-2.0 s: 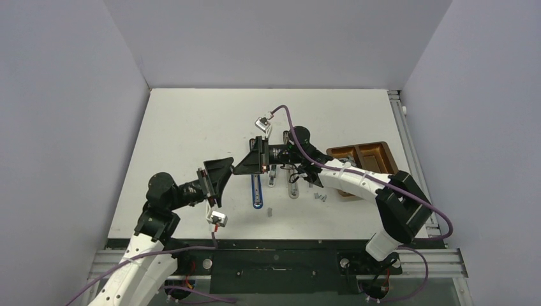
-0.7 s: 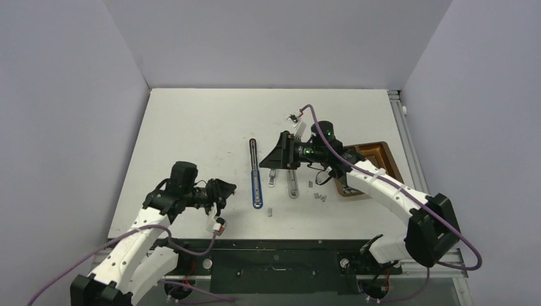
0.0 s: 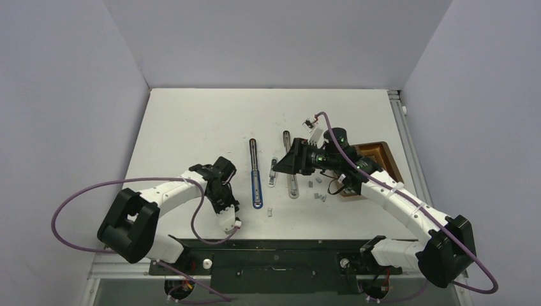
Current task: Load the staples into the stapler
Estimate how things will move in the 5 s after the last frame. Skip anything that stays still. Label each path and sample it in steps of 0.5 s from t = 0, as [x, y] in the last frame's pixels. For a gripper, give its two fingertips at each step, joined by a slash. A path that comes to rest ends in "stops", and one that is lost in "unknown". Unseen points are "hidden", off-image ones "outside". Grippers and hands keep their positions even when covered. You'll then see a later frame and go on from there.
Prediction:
robot's left gripper: [231, 202]/[229, 203] [234, 200]/[226, 203] [217, 146]/[205, 165] [151, 146]/[178, 157] [163, 155]/[189, 155] [166, 155]/[191, 155] stops
robot's right gripper: [274, 168]/[283, 169] [278, 169]/[287, 170] [257, 173]/[272, 169] [225, 200]/[237, 191] [221, 207]/[232, 198] [226, 207]/[234, 200] [224, 205]/[230, 200] stops

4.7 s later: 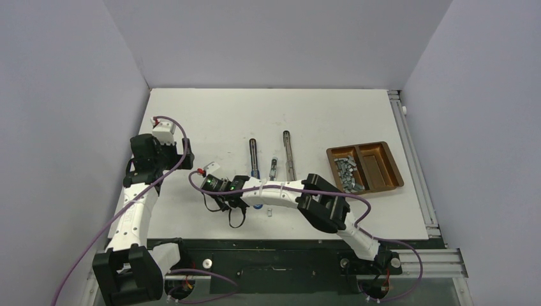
robot's right gripper: [225, 204]/[230, 200] [226, 203]/[229, 201] [237, 198]/[240, 196] [237, 181]/[241, 180] [258, 180]/[262, 181] [256, 181]/[260, 181] [256, 182]/[259, 183] [256, 185]/[260, 185] stops

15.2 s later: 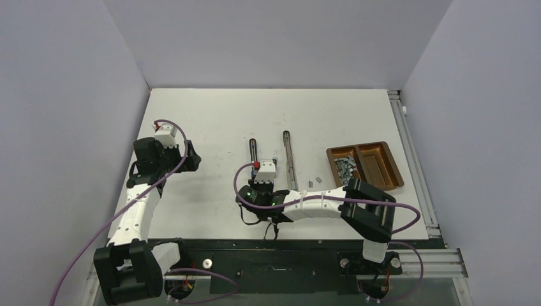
robot's left gripper: [177, 158]/[200, 158] [177, 158]/[200, 158] [177, 158]/[200, 158] [177, 158]/[200, 158] [178, 158]/[200, 158] [178, 158]/[200, 158] [177, 157]/[200, 156] [177, 143]/[200, 143] stops
robot's right gripper: [255, 188]/[258, 188] [256, 189]/[259, 189] [257, 189]/[260, 189] [257, 189]/[260, 189] [258, 190]/[262, 190] [258, 190]/[263, 190] [255, 189]/[264, 188] [253, 186]/[270, 182] [254, 201]/[269, 195] [256, 196]/[262, 194] [256, 196]/[261, 195]

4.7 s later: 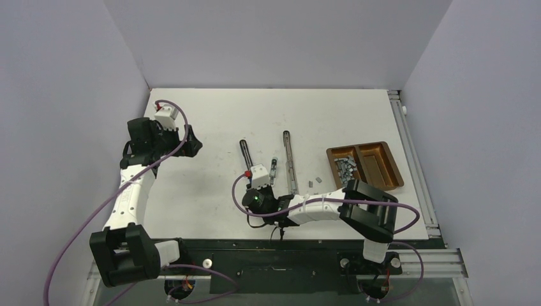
blue stapler: [251, 174] [251, 180] [248, 188] [244, 194] [242, 196] [242, 196] [244, 196] [247, 195] [249, 197] [246, 195] [244, 195]
robot's left gripper: [179, 141]/[201, 144] [180, 140]/[202, 145] [201, 158]/[215, 176] [215, 169]/[218, 192] [222, 159]/[218, 183] [221, 170]/[219, 176] [226, 159]/[223, 165] [236, 156]/[233, 163] [246, 169]/[242, 180] [237, 160]/[237, 180] [215, 157]/[223, 174]
robot's right gripper: [255, 195]/[261, 193] [258, 198]/[263, 196] [262, 214]/[267, 211] [258, 217]/[263, 214] [258, 218]/[262, 214] [258, 217]/[262, 213] [258, 214]/[262, 211] [253, 206]/[258, 203] [249, 203]/[254, 200] [247, 203]/[252, 201] [245, 209]/[255, 202]

